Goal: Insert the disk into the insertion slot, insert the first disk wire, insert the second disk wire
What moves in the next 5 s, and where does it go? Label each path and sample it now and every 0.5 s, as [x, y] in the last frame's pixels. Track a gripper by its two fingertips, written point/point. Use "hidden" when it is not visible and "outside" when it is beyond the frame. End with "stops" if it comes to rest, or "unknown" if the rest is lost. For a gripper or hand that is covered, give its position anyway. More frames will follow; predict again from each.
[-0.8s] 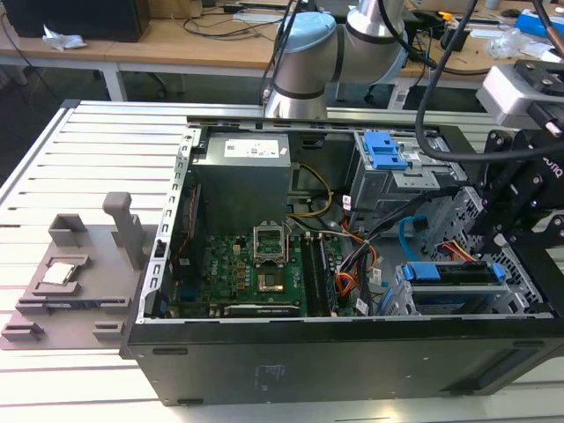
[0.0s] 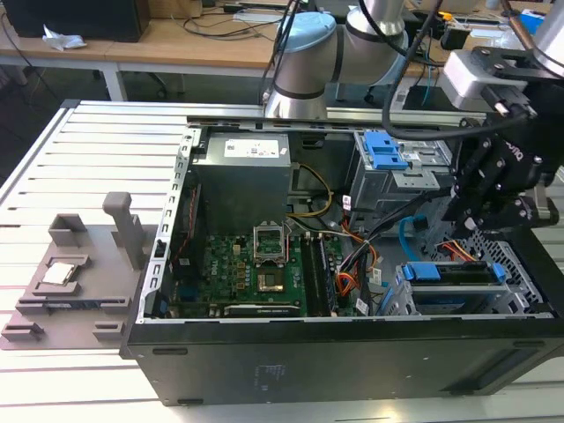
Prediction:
blue SATA cable: [407, 236] [408, 237] [408, 237] [409, 237] [409, 238] [411, 239] [416, 240] [421, 241] [426, 242] stops
gripper: [446, 217]/[453, 232] [421, 212]/[427, 227] [414, 212]/[419, 227] [416, 218]/[417, 222] [416, 219]/[417, 223] [418, 229]/[420, 234] [426, 239]/[428, 244] [438, 250]/[440, 255] [445, 254]/[447, 259] [450, 254]/[453, 259] [454, 255]/[456, 260]

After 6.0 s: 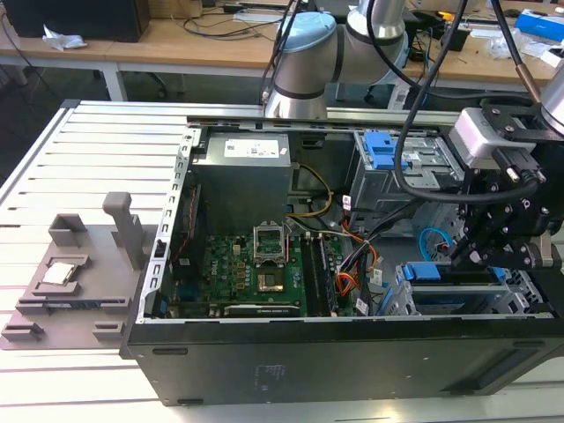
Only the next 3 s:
gripper: [457, 257]/[459, 261] [459, 257]/[461, 262] [458, 259]/[460, 264] [457, 258]/[460, 266] [462, 248]/[467, 259] [476, 239]/[476, 240] [479, 235]/[479, 236]

